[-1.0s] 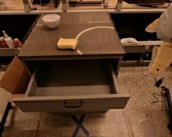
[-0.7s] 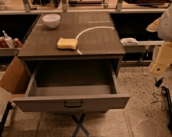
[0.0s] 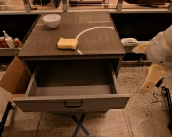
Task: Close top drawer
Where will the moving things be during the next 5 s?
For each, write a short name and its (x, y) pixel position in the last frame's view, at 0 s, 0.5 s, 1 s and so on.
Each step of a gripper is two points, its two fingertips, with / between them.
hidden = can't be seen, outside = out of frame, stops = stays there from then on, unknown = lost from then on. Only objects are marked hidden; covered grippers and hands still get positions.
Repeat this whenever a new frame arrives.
robot gripper with yellow fingers: (133, 51)/(140, 92) (123, 64)/(132, 102) (121, 65)/(131, 103) (117, 75)/(123, 100) (114, 86)/(117, 97) (111, 95)/(113, 98) (110, 100)/(111, 103) (108, 103)/(110, 106) (106, 105)/(108, 108) (104, 108)/(105, 111) (101, 109)/(102, 112)

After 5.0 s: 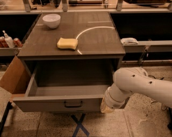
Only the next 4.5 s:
gray drawer with black handle: (73, 85) (73, 82) (73, 80) (73, 78) (73, 75) (74, 73) (74, 70) (74, 66) (74, 62) (74, 62)
robot gripper with yellow fingers: (101, 109)/(102, 112) (100, 108)/(102, 111) (100, 106)/(102, 109) (100, 102)/(102, 105) (100, 98)/(102, 101) (99, 95)/(101, 97) (99, 92)/(101, 94) (97, 87)/(99, 89) (95, 82)/(97, 84) (95, 82)/(97, 84)

